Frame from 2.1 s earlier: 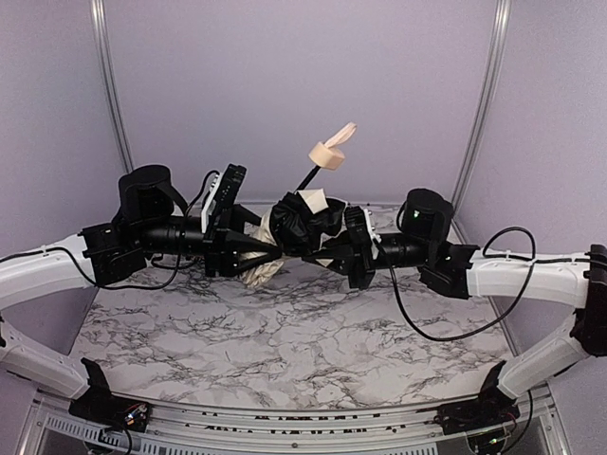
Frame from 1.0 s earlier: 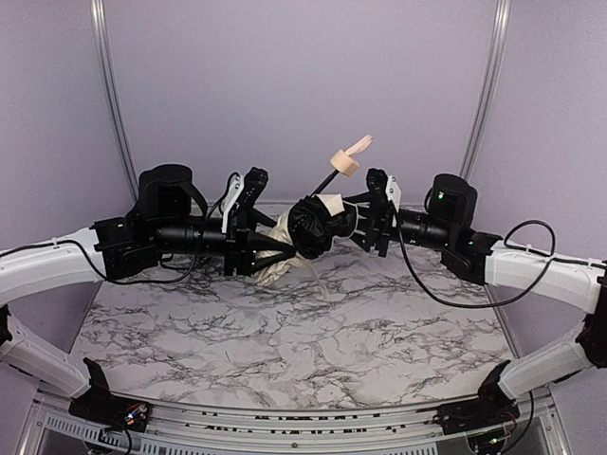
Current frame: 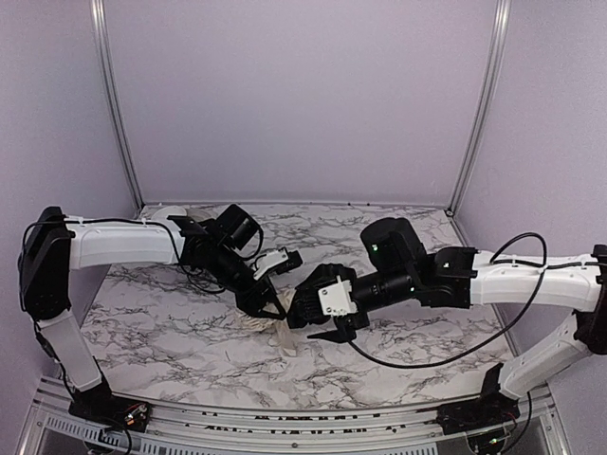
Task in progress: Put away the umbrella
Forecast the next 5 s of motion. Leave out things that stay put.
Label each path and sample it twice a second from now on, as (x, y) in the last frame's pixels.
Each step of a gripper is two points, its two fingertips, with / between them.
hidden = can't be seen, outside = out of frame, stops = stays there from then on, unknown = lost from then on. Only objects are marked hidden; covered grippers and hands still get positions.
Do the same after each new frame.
beige and black folding umbrella: (299, 303) (300, 306) (300, 308) (301, 306) (305, 298) (307, 294) (314, 298) (320, 298) (326, 294) (333, 288) (336, 288)
robot's left gripper: (279, 305)/(283, 316) (282, 314)/(284, 324) (284, 319)/(285, 329) (286, 317)/(286, 327) (290, 288)/(295, 308) (292, 270)/(296, 292) (292, 278)/(296, 304) (294, 274)/(298, 305) (304, 277)/(307, 306) (308, 270)/(312, 300) (311, 277)/(312, 295)
robot's right gripper: (310, 333)/(299, 287) (299, 334)/(286, 292) (294, 333)/(282, 297) (286, 322)/(282, 305) (291, 305)/(290, 288) (292, 291)/(292, 276) (297, 297)/(297, 283) (299, 296)/(298, 282) (310, 287)/(309, 274) (310, 281)/(310, 268) (314, 283)/(314, 269)

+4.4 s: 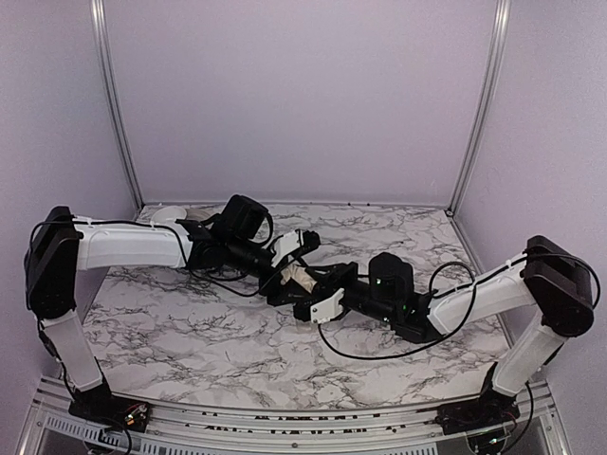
beige and black folding umbrella: (332, 288) (335, 288) (337, 294) (336, 295) (335, 274) (333, 242) (330, 211) (328, 204) (326, 200) (327, 197) (334, 199)
robot's left gripper: (307, 270)/(311, 300) (311, 277)/(312, 295) (313, 283)/(315, 301) (308, 269)/(316, 302) (304, 251)/(312, 288) (289, 227)/(297, 269) (276, 242)/(288, 269) (311, 225)/(319, 246) (325, 249)/(327, 265) (326, 247)/(327, 263) (307, 239)/(307, 239)
robot's right gripper: (309, 281)/(309, 267) (314, 283)/(314, 270) (319, 289)/(318, 276) (316, 283)/(317, 271) (313, 269)/(315, 258) (319, 259)/(322, 247) (322, 209)/(331, 194) (319, 206)/(328, 191) (318, 202)/(327, 187) (320, 200)/(330, 184) (323, 206)/(332, 190)

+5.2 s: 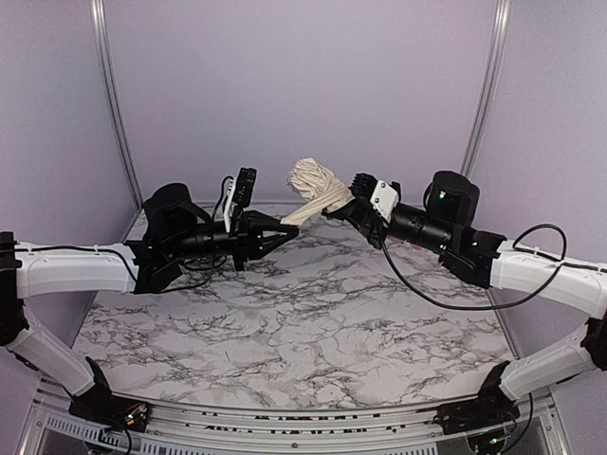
beige and black folding umbrella: (338, 200) (326, 226) (323, 290) (323, 290) (323, 289) (323, 289) (324, 284) (324, 281) (324, 284) (324, 285) (323, 280)
robot's left gripper: (296, 231)/(296, 231) (298, 253)/(298, 253) (288, 305)/(289, 305) (297, 298)/(297, 298) (299, 298)/(299, 298) (299, 298)/(299, 298) (298, 291)/(298, 291) (298, 276)/(298, 276) (303, 287)/(303, 287) stops
robot's right gripper: (335, 205)/(342, 190) (321, 231)/(325, 221) (313, 291)/(319, 287) (308, 293)/(324, 285) (309, 279)/(332, 259) (307, 304)/(324, 269) (319, 286)/(326, 274) (316, 281)/(321, 273) (317, 278)/(321, 277) stops

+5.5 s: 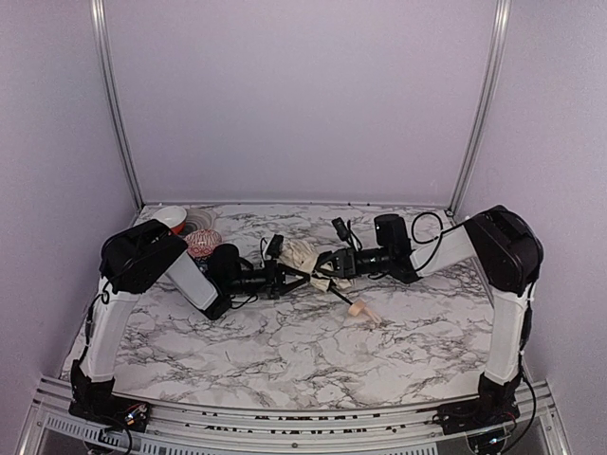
beige and black folding umbrella: (322, 271) (317, 246) (309, 224) (316, 220) (319, 210) (316, 224) (306, 232) (295, 229) (292, 217) stops
robot's left gripper: (308, 280)/(308, 280) (306, 247)/(306, 247) (300, 234)/(300, 234) (309, 239)/(309, 239) (310, 227)/(311, 230) (305, 224)/(312, 235) (272, 234)/(287, 250) (279, 241)/(296, 279) (291, 217)/(302, 253) (296, 212)/(301, 255) (297, 220)/(299, 231)
robot's right gripper: (314, 267)/(317, 268) (311, 238)/(312, 236) (305, 225)/(305, 220) (313, 224)/(314, 216) (315, 216)/(317, 207) (318, 219)/(320, 211) (308, 254)/(303, 243) (308, 225)/(305, 214) (307, 218)/(304, 208) stops

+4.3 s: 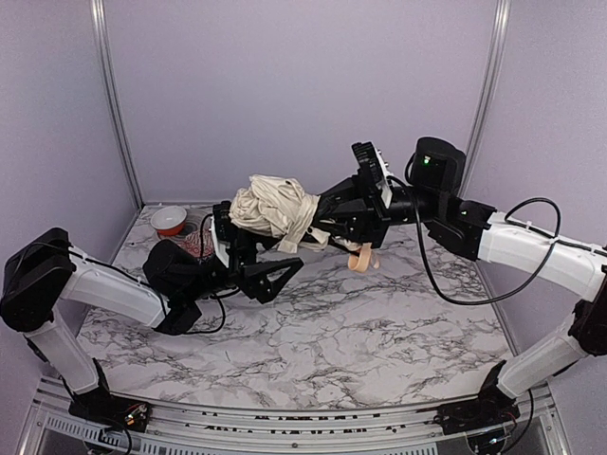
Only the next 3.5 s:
beige and black folding umbrella: (292, 216) (293, 214) (292, 210) (312, 230) (326, 281) (326, 300) stops
robot's left gripper: (296, 222)/(302, 261) (296, 216)/(300, 235) (296, 221)/(299, 231) (297, 226)/(302, 231) (314, 290)/(318, 290) (301, 297)/(316, 295) (273, 253)/(295, 257) (132, 240)/(166, 235)
robot's right gripper: (307, 217)/(305, 207) (306, 215)/(304, 205) (316, 229)/(311, 202) (356, 249)/(357, 220) (366, 226)/(383, 214) (366, 234)/(387, 226) (388, 227)/(411, 223) (450, 242)/(477, 251)

